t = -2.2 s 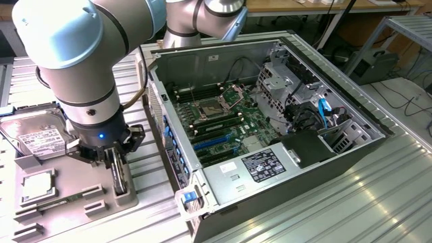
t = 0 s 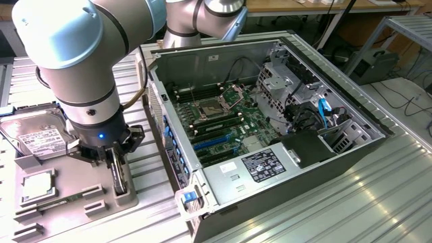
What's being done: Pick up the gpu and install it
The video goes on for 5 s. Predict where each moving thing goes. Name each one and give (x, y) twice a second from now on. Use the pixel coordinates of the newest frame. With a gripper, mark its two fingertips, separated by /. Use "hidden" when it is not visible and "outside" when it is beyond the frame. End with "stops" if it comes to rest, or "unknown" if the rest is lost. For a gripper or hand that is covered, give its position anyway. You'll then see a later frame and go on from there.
graphics card: (117, 170) (117, 170) (117, 170) (117, 170) (117, 168) (116, 166) (115, 164) (114, 162) (113, 158) (111, 155) (111, 154)
gripper: (122, 161)/(112, 164) (122, 161)/(112, 164) (122, 161)/(112, 164) (122, 161)/(112, 164) (121, 160)/(111, 163) (121, 158)/(110, 161) (120, 155)/(109, 158) (119, 152)/(108, 155) (117, 149)/(107, 152) (116, 145)/(105, 148) (116, 145)/(105, 148)

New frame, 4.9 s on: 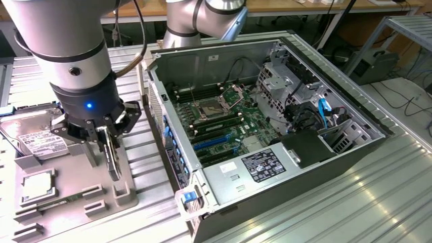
graphics card: (111, 154) (111, 155) (110, 153) (109, 149) (106, 143) (104, 136) (101, 129) (99, 124) (96, 115) (94, 107) (92, 101)
gripper: (116, 145)/(105, 147) (117, 147)/(105, 150) (116, 146)/(105, 149) (115, 142)/(103, 144) (112, 135)/(100, 138) (110, 128)/(98, 131) (108, 122)/(95, 125) (106, 116)/(92, 118) (104, 109)/(90, 112) (102, 103)/(87, 106) (100, 97)/(85, 100)

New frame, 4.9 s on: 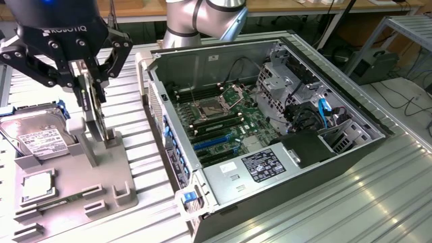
graphics card: (92, 102) (91, 99) (92, 97) (95, 97) (101, 95) (108, 93) (117, 92) (130, 90) (141, 89) (151, 88) (161, 87)
gripper: (100, 98)/(85, 101) (99, 94)/(83, 97) (99, 94)/(83, 97) (105, 93)/(90, 96) (111, 92)/(96, 95) (117, 91)/(102, 94) (124, 90)/(109, 92) (136, 88)/(122, 90) (146, 87)/(132, 90) (154, 86)/(141, 89) (161, 85)/(148, 87)

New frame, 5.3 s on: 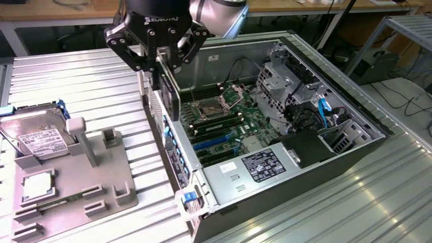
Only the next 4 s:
graphics card: (168, 86) (180, 85) (192, 84) (204, 83) (212, 82) (221, 81) (230, 80) (235, 79) (238, 79)
gripper: (168, 84)/(156, 86) (180, 82)/(168, 84) (190, 80)/(178, 82) (200, 79)/(189, 81) (209, 77)/(198, 79) (218, 76)/(207, 78) (225, 75)/(214, 77) (229, 74)/(219, 76) (234, 73)/(224, 75)

